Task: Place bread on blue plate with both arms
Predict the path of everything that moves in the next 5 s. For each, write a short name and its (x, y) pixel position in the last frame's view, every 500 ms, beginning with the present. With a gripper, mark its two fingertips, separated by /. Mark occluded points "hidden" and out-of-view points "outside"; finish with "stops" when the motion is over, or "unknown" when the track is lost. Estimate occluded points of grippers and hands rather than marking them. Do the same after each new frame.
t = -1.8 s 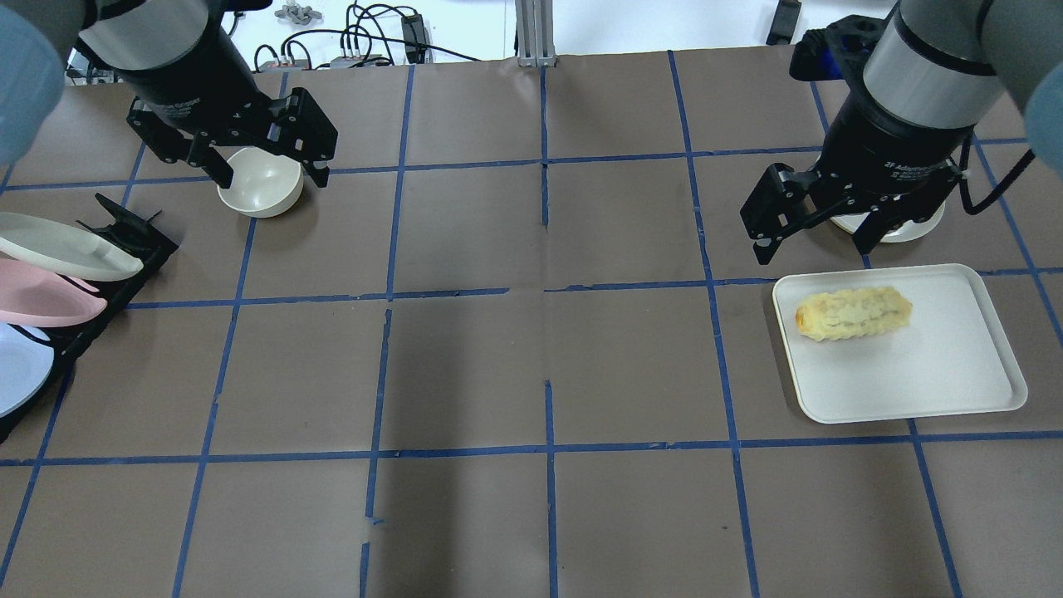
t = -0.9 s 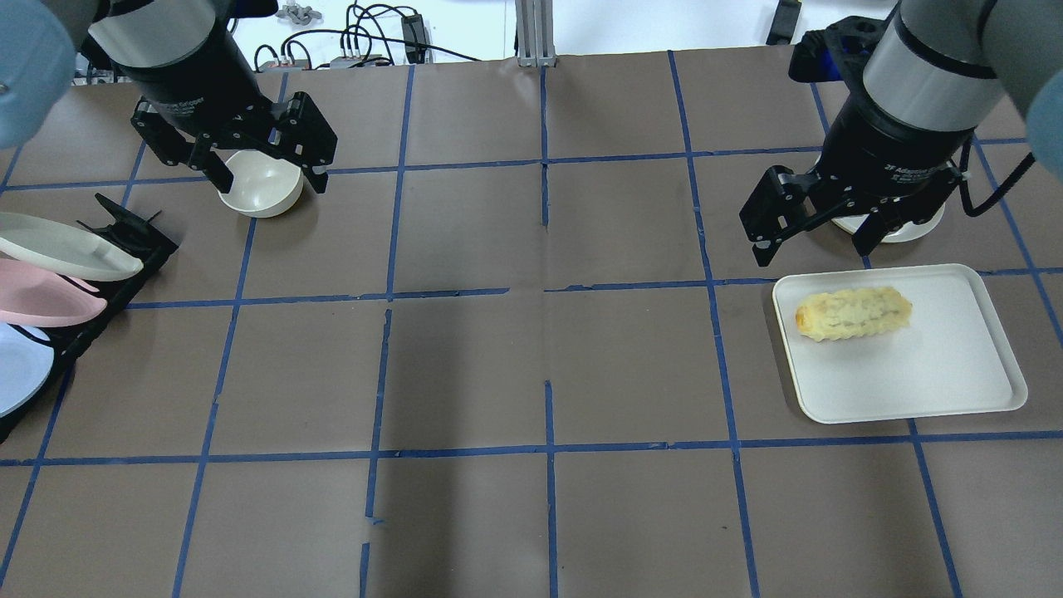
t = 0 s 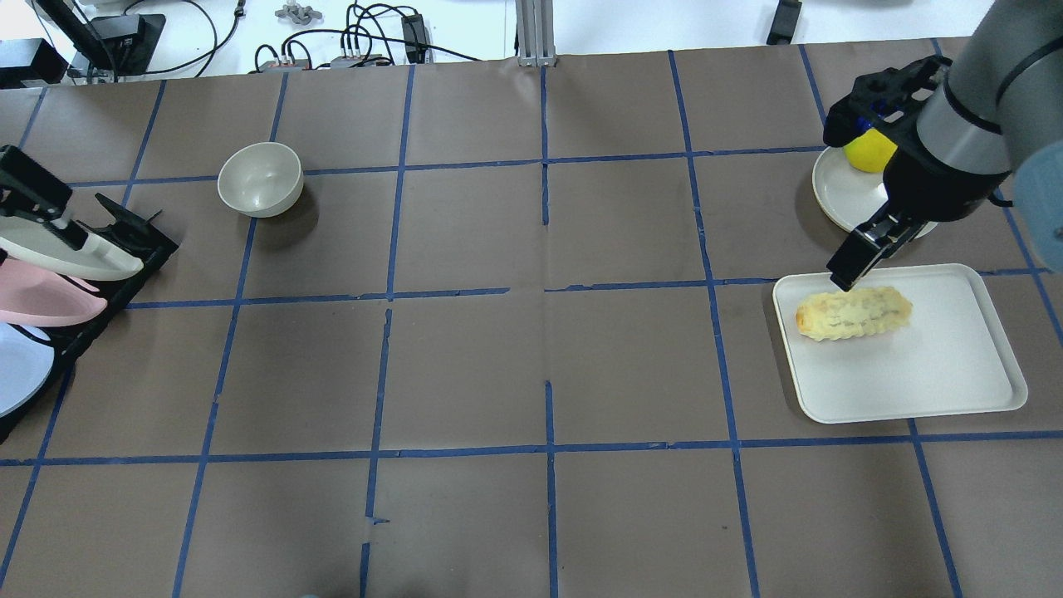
long yellow bread: (854, 312) (854, 312) (854, 312) (854, 312) (854, 313) (858, 306) (875, 282) (910, 263) (939, 262) (962, 236) (983, 205)
robot's left gripper: (1, 265)/(76, 248) outside outside outside outside outside outside outside outside stops
robot's right gripper: (840, 282)/(900, 237) (848, 315)/(888, 261) (840, 318)/(865, 257) (838, 320)/(853, 261) (836, 337)/(852, 283) (833, 333)/(849, 292) (859, 282)/(863, 273) (887, 262)/(892, 256) (914, 256)/(920, 251) (955, 213)/(962, 207) (953, 191)/(962, 186)

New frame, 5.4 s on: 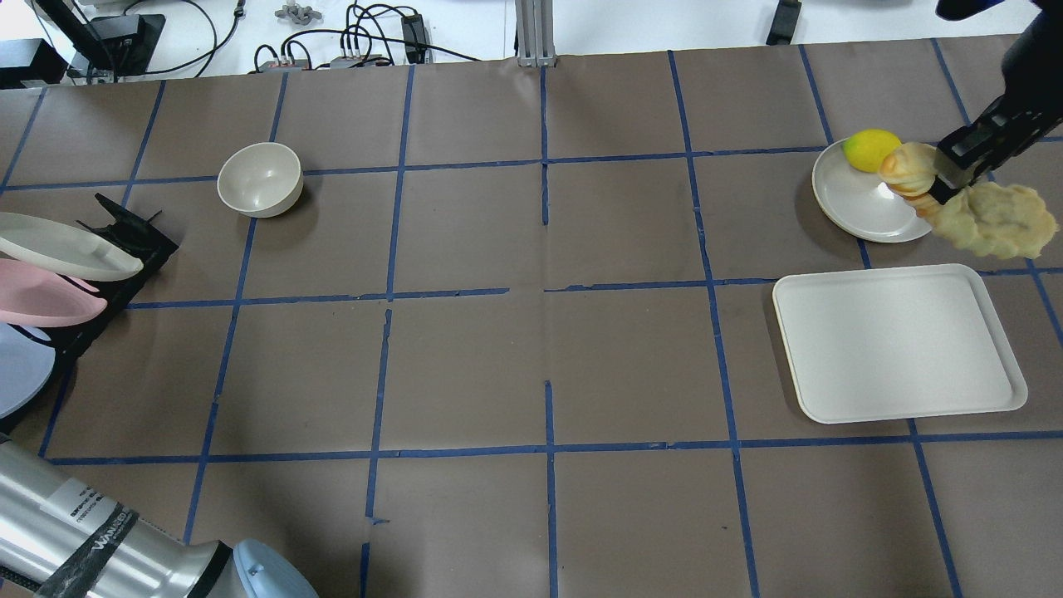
long yellow bread: (972, 206) (973, 207) (960, 208) (931, 216) (929, 221) (946, 228) (963, 235) (969, 244) (936, 260) (898, 273) (781, 259)
blue plate: (3, 367) (2, 372) (0, 367) hidden hidden hidden hidden (476, 257) (512, 262) (546, 267) (546, 267)
robot's left gripper: outside outside outside outside outside (49, 249)/(51, 250) (271, 252)/(274, 252) (436, 234)/(440, 234) (486, 243)/(489, 243) (452, 244)/(484, 241) (334, 229)/(396, 221)
robot's right gripper: (938, 195)/(947, 190) (938, 196)/(947, 191) (923, 196)/(933, 192) (891, 204)/(901, 199) (887, 209)/(897, 203) (919, 210)/(929, 204) (946, 220)/(955, 214) (938, 235)/(947, 230) (929, 248)/(938, 243) (871, 259)/(880, 255) (759, 249)/(768, 246)

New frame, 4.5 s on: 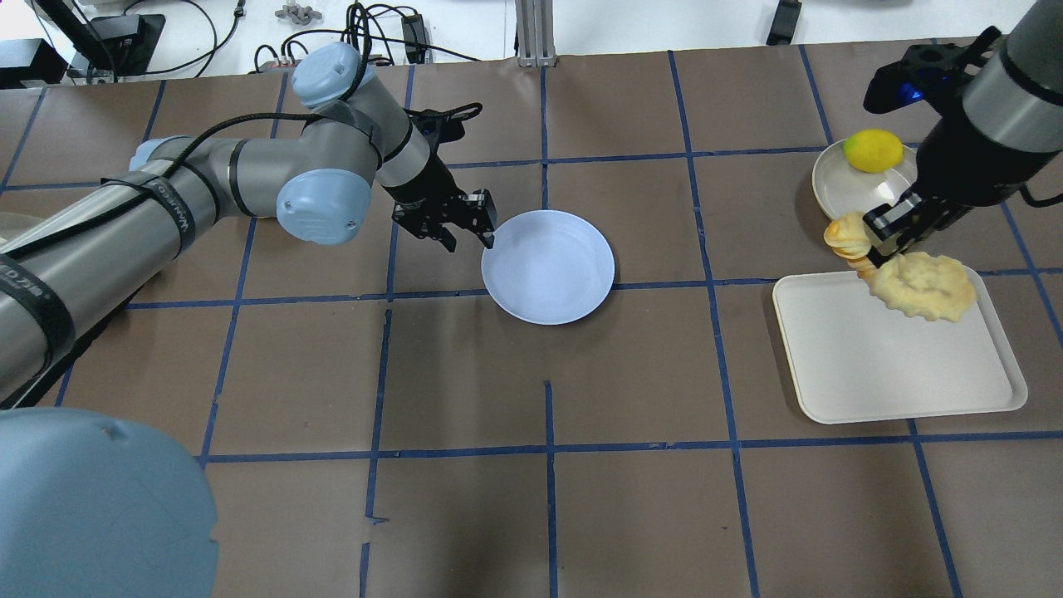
long yellow bread: (904, 274) (787, 259) (671, 245) (580, 236) (555, 242) (541, 255) (527, 267) stops
robot's left gripper: (456, 246)/(487, 243) (340, 229)/(401, 221) (251, 213)/(328, 210) (274, 191)/(358, 190) (276, 190)/(361, 191) (276, 178)/(360, 180) (254, 167)/(335, 177) (242, 170)/(323, 177) stops
robot's right gripper: (876, 259)/(885, 255) (766, 250)/(775, 247) (634, 221)/(643, 219) (554, 219)/(561, 216) (538, 228)/(548, 224) (530, 234)/(579, 215) (557, 219)/(615, 192) (689, 206)/(760, 175) (805, 254)/(891, 228) (798, 280)/(882, 257) (797, 284)/(881, 260)

